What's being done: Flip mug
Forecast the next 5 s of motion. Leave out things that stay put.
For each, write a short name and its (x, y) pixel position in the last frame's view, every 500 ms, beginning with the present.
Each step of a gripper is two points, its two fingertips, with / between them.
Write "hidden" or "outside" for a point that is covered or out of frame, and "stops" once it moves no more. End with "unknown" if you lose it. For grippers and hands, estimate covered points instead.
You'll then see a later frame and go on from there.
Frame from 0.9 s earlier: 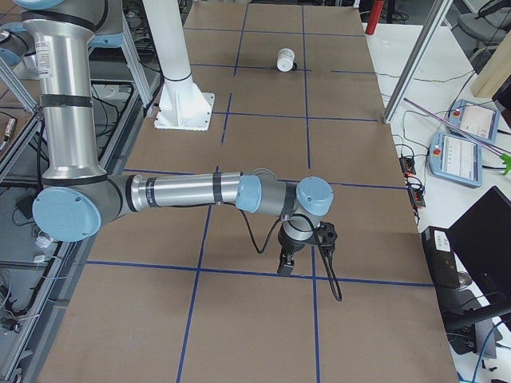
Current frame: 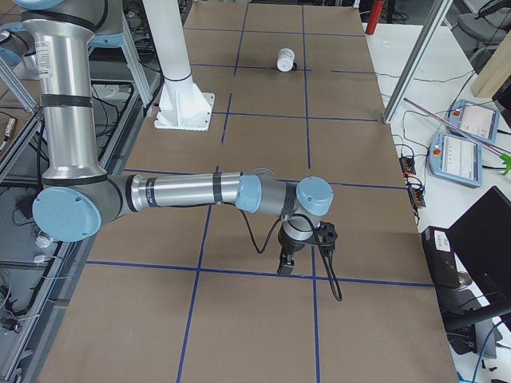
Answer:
robot's left gripper: outside (294, 1)/(292, 7) (289, 17)/(287, 20) (284, 26)/(281, 26) (282, 38)/(282, 36) (282, 50)/(282, 45) (283, 54)/(283, 49) (284, 57)/(284, 54) (284, 59)/(284, 57) (283, 61)/(283, 60) (288, 62)/(288, 61)

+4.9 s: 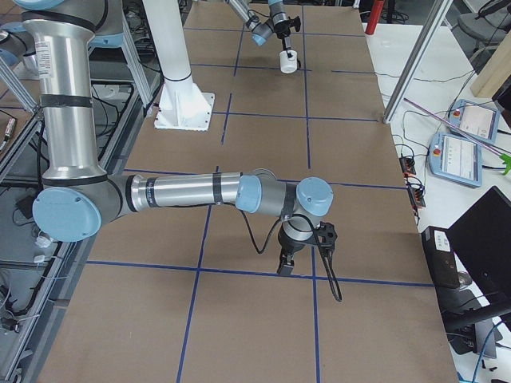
white mug: (289, 62) (293, 64) (292, 72) (286, 86) (280, 100) (279, 104) stops
robot's left gripper: (286, 62)/(286, 61) (292, 64)/(292, 63) (296, 76)/(297, 76) (290, 98)/(290, 98) (281, 110)/(282, 110) (278, 102)/(285, 108) (286, 70)/(292, 77) (298, 29)/(298, 38) outside outside outside

